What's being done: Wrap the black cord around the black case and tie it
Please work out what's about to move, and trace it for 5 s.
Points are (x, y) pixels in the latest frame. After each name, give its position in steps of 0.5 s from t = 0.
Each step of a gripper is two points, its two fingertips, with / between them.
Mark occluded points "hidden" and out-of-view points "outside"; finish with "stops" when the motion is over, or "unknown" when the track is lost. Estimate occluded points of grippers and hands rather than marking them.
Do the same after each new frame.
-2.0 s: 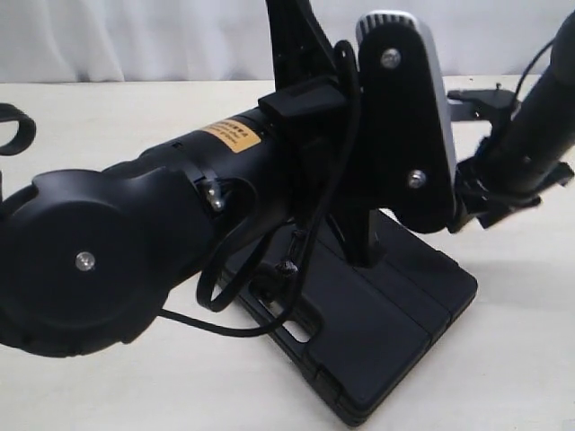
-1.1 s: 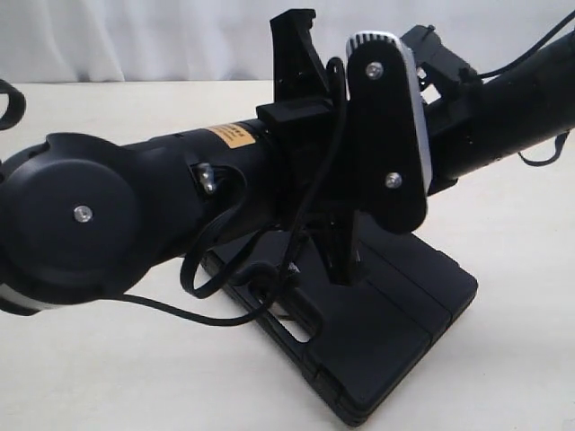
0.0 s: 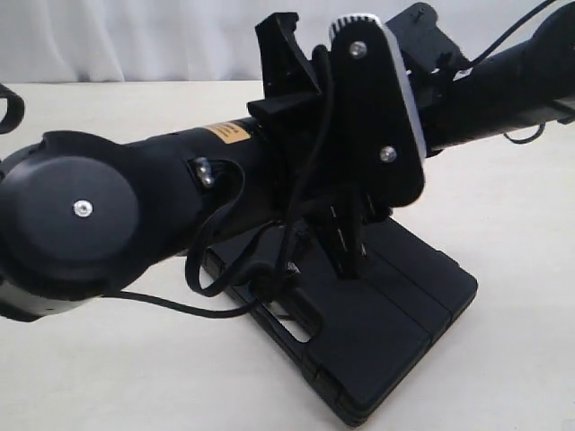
black cord: (337, 215) (359, 248) (373, 237) (392, 223) (403, 216) (396, 221) (392, 224) stops
robot's left gripper: (381, 85)/(405, 164) (283, 89)/(329, 146) (209, 112)/(250, 164) (222, 118)/(262, 170) (225, 121)/(264, 173) (211, 114)/(252, 166) (201, 111)/(240, 158) (146, 83)/(146, 83) outside outside outside
robot's right gripper: (359, 144)/(362, 142) (455, 146)/(474, 145) (357, 273)/(389, 255) (477, 218)/(480, 214) (476, 232)/(496, 216) (450, 233)/(496, 207) (425, 225)/(457, 209) (403, 125)/(406, 124) outside outside outside

